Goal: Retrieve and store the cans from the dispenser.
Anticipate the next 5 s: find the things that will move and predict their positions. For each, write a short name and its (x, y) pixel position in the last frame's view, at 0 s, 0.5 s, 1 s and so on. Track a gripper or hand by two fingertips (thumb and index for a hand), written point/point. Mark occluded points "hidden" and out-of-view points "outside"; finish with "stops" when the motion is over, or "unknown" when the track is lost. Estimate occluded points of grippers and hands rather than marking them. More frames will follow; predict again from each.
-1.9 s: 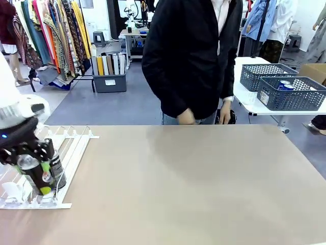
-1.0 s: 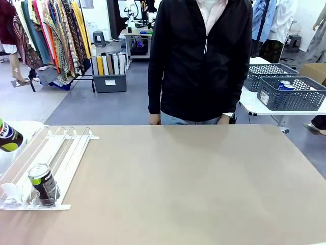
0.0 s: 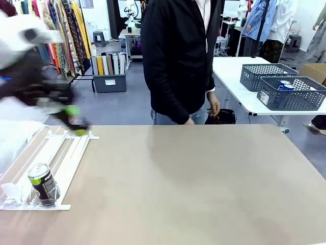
black and lime Pepsi can: (65, 115) (113, 136) (161, 156) (170, 160) stops
gray perforated plastic basket: (268, 77) (267, 76) (267, 75) (261, 97) (254, 125) (254, 147) (256, 154) stops
human hand on the left: (196, 130)/(193, 136) (227, 103)/(225, 108) (258, 76)/(257, 81) (246, 83)/(246, 89) (222, 98)/(223, 107) (215, 112)/(216, 123) (206, 120)/(206, 131) (190, 125)/(188, 134) (174, 129)/(171, 137) (160, 132)/(156, 139) (161, 128)/(157, 134)
human hand on the right: (213, 113)/(215, 116) (227, 88)/(230, 91) (241, 64)/(245, 66) (245, 76)/(252, 78) (247, 98)/(257, 100) (253, 116)/(264, 118) outside outside outside outside outside
robot's left gripper: (68, 113)/(48, 114) (165, 140)/(150, 135) (177, 162)/(164, 156) (177, 158)/(163, 151) (181, 157)/(162, 148) (177, 136)/(154, 131) (160, 120)/(137, 120) (160, 120)/(137, 120) (155, 115)/(133, 119) (88, 96)/(71, 113) (20, 110)/(18, 139)

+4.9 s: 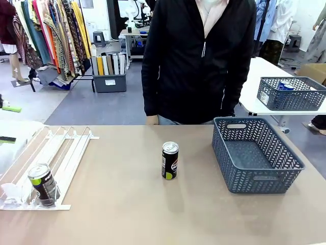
black and lime Pepsi can: (170, 161) (170, 161) (171, 161) (219, 129) (247, 137) (254, 138) stops
human hand on the left: (158, 129)/(154, 136) (173, 121)/(169, 128) (181, 155)/(176, 157) (231, 111)/(226, 121) (263, 129)/(257, 140) (246, 110)/(244, 122) (169, 117)/(164, 117) (157, 124)/(154, 129) (157, 131)/(153, 137) (147, 131)/(143, 138) (134, 136)/(129, 142)
human hand on the right: outside outside (210, 125)/(213, 130) outside outside outside outside (223, 125)/(226, 131) (222, 125)/(225, 130) (210, 126)/(213, 131) (193, 128)/(196, 134)
robot's left gripper: (21, 112)/(16, 139) (22, 111)/(20, 139) (20, 111)/(17, 139) (21, 112)/(18, 140) (42, 129)/(16, 143) (40, 145)/(7, 146) (44, 152)/(12, 153) (56, 171)/(27, 172) (57, 176)/(28, 177) (57, 180)/(27, 181) (53, 182)/(32, 183)

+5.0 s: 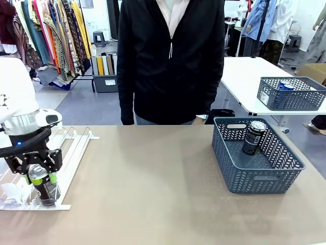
black and lime Pepsi can: (44, 185) (44, 185) (36, 160) (22, 124) (29, 123) (52, 127) (97, 137) (141, 147) (159, 154) stops
human hand on the left: (134, 136)/(129, 142) (137, 137)/(132, 143) (138, 137)/(134, 143) (141, 135)/(137, 141) stops
human hand on the right: (193, 128)/(196, 134) (199, 128)/(203, 133) (197, 128)/(201, 133) (203, 127)/(206, 132) stops
robot's left gripper: (53, 182)/(32, 183) (52, 182)/(33, 183) (43, 156)/(23, 157) (26, 119)/(5, 121) (29, 122)/(8, 124) (78, 114)/(60, 114) (164, 142)/(150, 137) (166, 153)/(154, 147) (165, 155)/(153, 148) (168, 153)/(150, 143) (163, 137)/(142, 131)

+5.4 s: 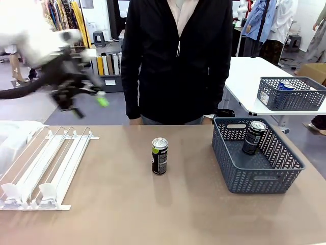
black and lime Pepsi can: (254, 138) (254, 138) (254, 138) (254, 138) (254, 138) (254, 138) (254, 138) (252, 137) (249, 114) (258, 70) (256, 57)
black and lime Pepsi can: (159, 156) (159, 156) (206, 136) (232, 131) (232, 135) (232, 135) (232, 135) (231, 134) (232, 112) (249, 70) hidden
gray perforated plastic basket: (256, 155) (256, 155) (256, 155) (256, 155) (256, 155) (256, 155) (256, 155) (255, 154) (256, 126) (273, 75) (272, 60)
human hand on the left: (143, 130)/(138, 136) (161, 125)/(155, 133) (211, 118)/(206, 128) (244, 123)/(239, 132) (201, 106)/(196, 111) (162, 119)/(158, 122) (188, 120)/(184, 129) (215, 119)/(212, 136) (224, 102)/(226, 117) (251, 62)/(258, 72) (264, 54)/(268, 61)
human hand on the right: (202, 127)/(206, 132) (201, 126)/(205, 132) outside outside (221, 123)/(224, 129) (221, 124)/(225, 130) (246, 118)/(252, 126) (260, 116)/(269, 122) (247, 97)/(254, 99) (248, 58)/(254, 57) (244, 49)/(249, 47)
robot's left gripper: (111, 108)/(90, 117) (29, 126)/(22, 151) (29, 129)/(23, 154) stops

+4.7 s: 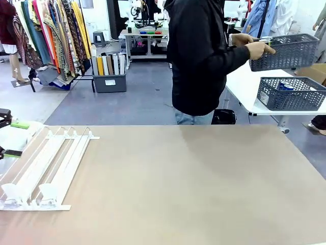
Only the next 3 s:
black and lime Pepsi can: (264, 51) (256, 64) (257, 75) stops
gray perforated plastic basket: (283, 53) (271, 67) (270, 78) stops
human hand on the left: (267, 44)/(275, 52) (262, 61)/(265, 68) (232, 85)/(233, 91) (169, 118)/(166, 125) (142, 133)/(138, 139) (140, 134)/(136, 140) (139, 135)/(134, 141)
human hand on the right: (252, 41)/(258, 40) (244, 49)/(249, 47) outside (205, 124)/(209, 129) (204, 125)/(209, 129) (204, 126)/(208, 131) (203, 127)/(207, 132)

